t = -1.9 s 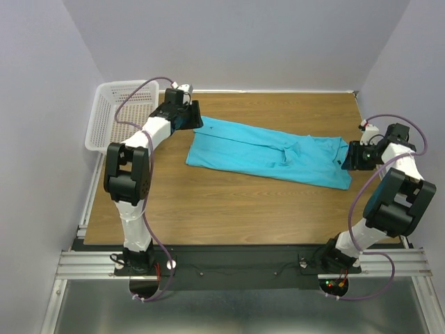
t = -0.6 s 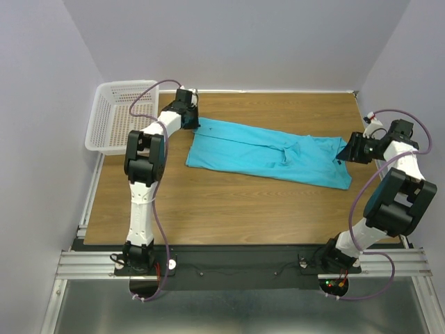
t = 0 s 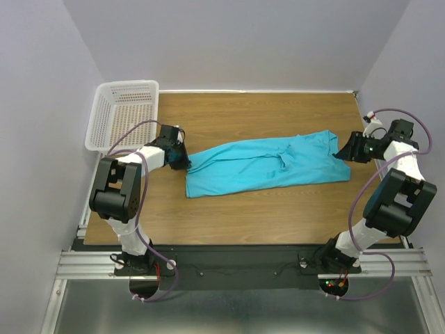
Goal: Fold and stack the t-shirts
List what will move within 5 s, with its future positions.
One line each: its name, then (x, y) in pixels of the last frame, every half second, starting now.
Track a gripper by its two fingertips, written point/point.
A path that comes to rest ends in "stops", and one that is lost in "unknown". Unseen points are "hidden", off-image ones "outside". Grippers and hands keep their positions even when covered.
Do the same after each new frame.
turquoise t-shirt: (268, 165) (267, 165) (267, 164) (266, 164) (266, 158) (262, 154) (262, 154) (262, 154) (262, 154) (261, 156) (255, 166)
left gripper: (191, 166)/(188, 168) (187, 158)/(182, 161) (184, 150)/(176, 153) (181, 144)/(170, 148) (181, 144)/(171, 148) (189, 140)/(179, 144) (213, 137)/(204, 138) (224, 138)/(216, 138) (222, 143)/(215, 142) (216, 150)/(211, 149) (211, 167)/(208, 168)
right gripper: (334, 155)/(345, 160) (330, 149)/(340, 153) (326, 144)/(335, 146) (324, 139)/(330, 140) (324, 124)/(328, 126) (299, 113)/(305, 113) (307, 119)/(315, 122) (313, 135)/(323, 140) (314, 149)/(325, 152) (316, 150)/(327, 153) (313, 153)/(325, 157)

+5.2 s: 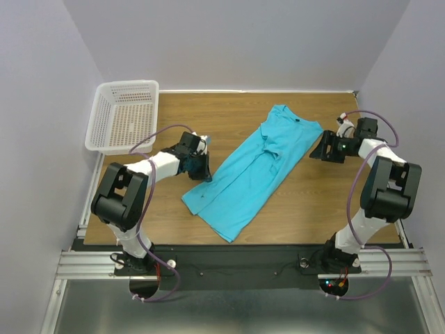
turquoise t-shirt: (252, 173) (252, 173) (259, 170) (267, 167) (276, 163) (278, 161) (278, 161) (274, 168) (267, 177) (264, 182) (264, 182)
left gripper: (211, 180)/(207, 180) (213, 166)/(203, 169) (211, 162)/(201, 165) (209, 158)/(200, 162) (211, 152)/(201, 156) (228, 152)/(218, 154) (231, 170)/(224, 170) (228, 189)/(223, 188) (223, 197)/(218, 197) (232, 164)/(220, 166) (246, 142)/(234, 142)
right gripper: (310, 156)/(323, 160) (308, 145)/(319, 152) (315, 140)/(323, 144) (322, 134)/(328, 137) (330, 127)/(334, 128) (326, 135)/(335, 137) (319, 151)/(330, 154) (316, 156)/(328, 160) (315, 156)/(328, 161) (312, 155)/(325, 158) (311, 130)/(321, 136)

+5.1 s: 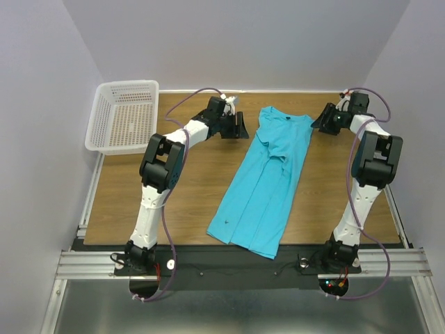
turquoise t-shirt: (264, 182) (264, 182) (265, 181) (266, 180) (266, 180) (266, 180) (266, 180) (264, 177) (254, 169) (247, 166) (247, 166)
left gripper: (249, 137)/(237, 138) (245, 141)/(233, 142) (243, 146)/(231, 147) (248, 140)/(237, 141) (258, 133)/(249, 136) (263, 122)/(256, 128) (265, 121)/(259, 127) (260, 121)/(256, 125) (235, 117)/(231, 121) (215, 115)/(210, 120) (209, 111)/(202, 118)
right gripper: (311, 125)/(321, 131) (311, 120)/(318, 126) (311, 120)/(314, 122) (313, 118)/(321, 124) (314, 126)/(325, 130) (312, 135)/(324, 139) (317, 135)/(329, 140) (319, 135)/(331, 140) (305, 141)/(317, 145) (284, 152)/(297, 154) (277, 169)/(289, 168)

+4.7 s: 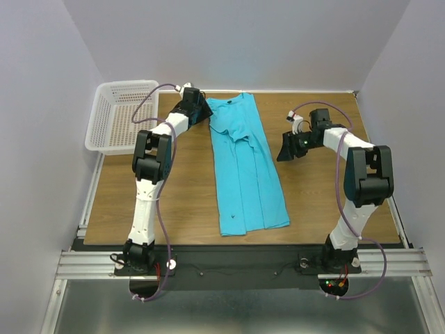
left gripper: (213, 113)/(207, 119) (206, 110)/(198, 117) (200, 129)/(191, 136) (204, 122)/(194, 129) (207, 116)/(198, 122) (210, 111)/(202, 117) (212, 106)/(205, 112) (212, 106)/(206, 112) (211, 106)/(207, 111) (211, 105)/(208, 109) (207, 93)/(201, 98)
right gripper: (277, 160)/(289, 160) (277, 175)/(288, 174) (275, 189)/(286, 186) (278, 188)/(288, 185) (281, 186)/(291, 184) (281, 189)/(290, 186) (280, 191)/(289, 187) (280, 191)/(289, 187) (281, 190)/(288, 188) (283, 190)/(287, 188) (283, 187)/(289, 185)

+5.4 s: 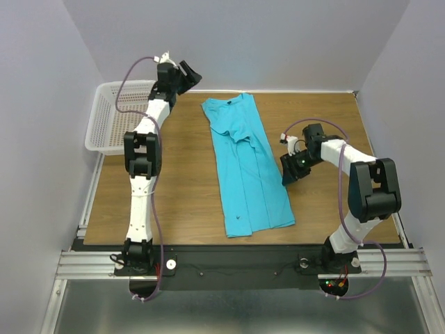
turquoise t-shirt: (248, 166) (248, 166) (248, 166) (248, 166) (248, 166) (248, 166) (248, 166) (248, 165) (247, 161) (245, 150) (243, 144)
left gripper: (202, 77)/(193, 86) (195, 108)/(185, 125) (209, 158)/(211, 178) (234, 194)/(242, 225) (246, 212)/(247, 243) (246, 221)/(243, 242) (244, 226)/(242, 240) (241, 228)/(239, 238) (234, 223)/(234, 228) (227, 193)/(227, 197) (220, 159)/(220, 164)
right gripper: (282, 184)/(292, 181) (287, 189)/(305, 189) (294, 216)/(315, 213) (297, 227)/(318, 224) (296, 227)/(316, 223) (295, 227)/(315, 223) (294, 226)/(312, 223) (293, 224)/(307, 221) (289, 211)/(293, 211) (279, 182)/(284, 183) (273, 156)/(277, 156)

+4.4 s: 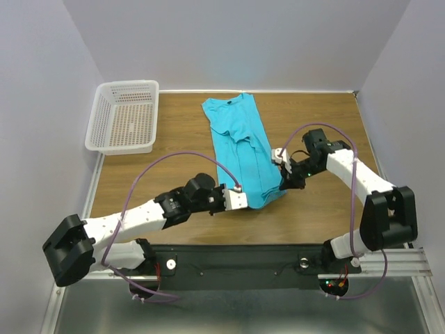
turquoise t-shirt: (245, 152) (244, 145) (243, 139) stops
left gripper: (228, 200)/(228, 204) (222, 166)/(221, 170) (218, 142)/(217, 146) (217, 137)/(216, 142) (216, 136)/(215, 140) (220, 135)/(214, 141) (227, 133)/(214, 144) (227, 111)/(213, 129) (215, 147)/(206, 152) (222, 178)/(212, 179) (222, 178)/(214, 180)
right gripper: (280, 187)/(285, 188) (274, 161)/(279, 161) (269, 143)/(273, 143) (267, 135)/(271, 135) (266, 135)/(270, 135) (265, 131)/(270, 132) (263, 130)/(271, 131) (265, 125)/(273, 125) (275, 166)/(293, 169) (277, 175)/(295, 176) (276, 173)/(294, 174)

